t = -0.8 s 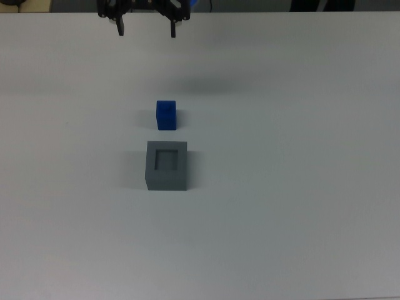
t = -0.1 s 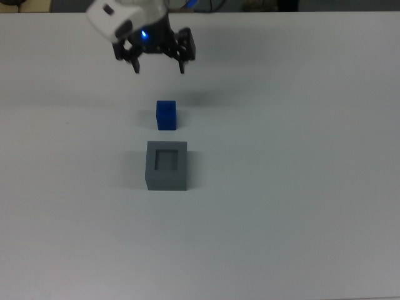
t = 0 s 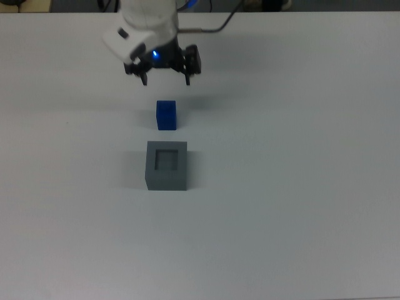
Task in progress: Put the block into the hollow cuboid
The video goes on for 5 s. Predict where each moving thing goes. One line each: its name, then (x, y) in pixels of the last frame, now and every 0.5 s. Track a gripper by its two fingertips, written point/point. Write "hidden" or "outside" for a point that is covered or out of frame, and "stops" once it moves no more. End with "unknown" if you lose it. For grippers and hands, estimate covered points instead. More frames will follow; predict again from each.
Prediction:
blue block: (166, 115) (166, 115) (166, 116) (162, 105) (157, 124) (159, 154) (165, 154) (166, 153) (168, 148) (168, 145) (168, 143)
gripper: (147, 81)/(187, 81) (150, 107)/(185, 107) (159, 112)/(177, 111) (154, 100)/(174, 100) (147, 116)/(170, 118) (149, 146)/(170, 149) (155, 146)/(177, 149) (155, 145)/(177, 147) (148, 143)/(185, 147) (146, 141)/(187, 145) (150, 120)/(183, 123)

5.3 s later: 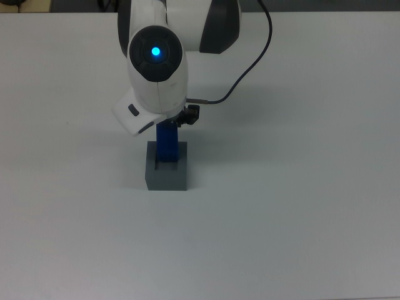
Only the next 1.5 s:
gripper: (154, 121)/(180, 123) (160, 123)/(178, 125) (161, 119)/(175, 120) (162, 117)/(174, 118)

